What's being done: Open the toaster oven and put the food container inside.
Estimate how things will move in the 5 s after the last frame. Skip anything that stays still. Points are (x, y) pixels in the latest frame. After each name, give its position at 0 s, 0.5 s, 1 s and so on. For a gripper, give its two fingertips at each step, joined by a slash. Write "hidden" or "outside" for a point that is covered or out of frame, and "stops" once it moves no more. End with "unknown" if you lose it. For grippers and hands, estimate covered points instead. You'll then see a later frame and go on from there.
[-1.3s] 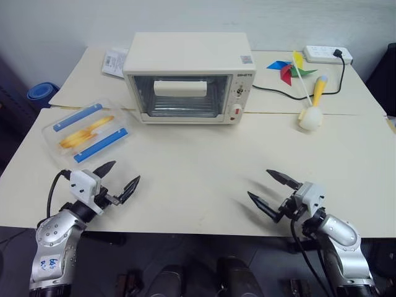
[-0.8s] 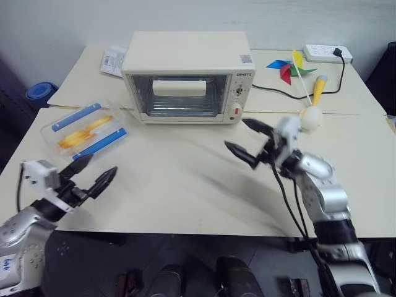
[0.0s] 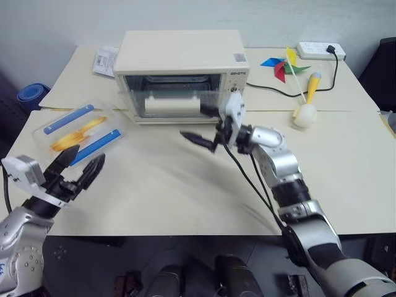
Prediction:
glass toaster oven door with white handle: (173, 105) (172, 126) (175, 141) (176, 144) (176, 144) (176, 144) (176, 144) (176, 144) (198, 142) (192, 143) (186, 143)
clear food container with blue clips: (79, 134) (75, 136) (79, 135) (80, 135) (80, 135) (81, 134) (85, 134) (80, 130) (147, 132) (161, 131) (175, 131)
left gripper: (79, 145)/(105, 154) (118, 113)/(123, 116) (143, 146)/(145, 148) (114, 148)/(116, 151) (74, 138)/(76, 142) (56, 139)/(58, 145) (54, 145)/(61, 149) (42, 133)/(48, 142) (110, 131)/(110, 143) (116, 134)/(118, 144) (122, 137)/(125, 145)
right gripper: (196, 106)/(180, 132) (197, 136)/(186, 164) (235, 157)/(224, 183) (239, 153)/(227, 182) (231, 143)/(221, 174) (229, 135)/(218, 167) (230, 132)/(216, 163) (233, 135)/(220, 165) (242, 137)/(226, 166) (231, 152)/(221, 174) (221, 167)/(215, 182)

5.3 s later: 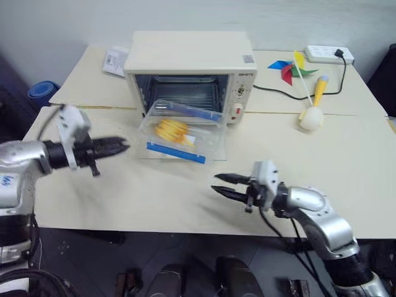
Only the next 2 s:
glass toaster oven door with white handle: (182, 143) (181, 143) (175, 142) (170, 139) (166, 124)
clear food container with blue clips: (184, 131) (181, 115) (174, 99) (169, 98) (167, 96)
left gripper: (126, 139)/(130, 146) (148, 135)/(149, 137) (147, 116)/(150, 120) (117, 130)/(125, 146) (90, 140)/(105, 163)
right gripper: (214, 176)/(211, 186) (200, 147)/(200, 150) (198, 117)/(197, 120) (203, 128)/(202, 131) (212, 119)/(211, 122)

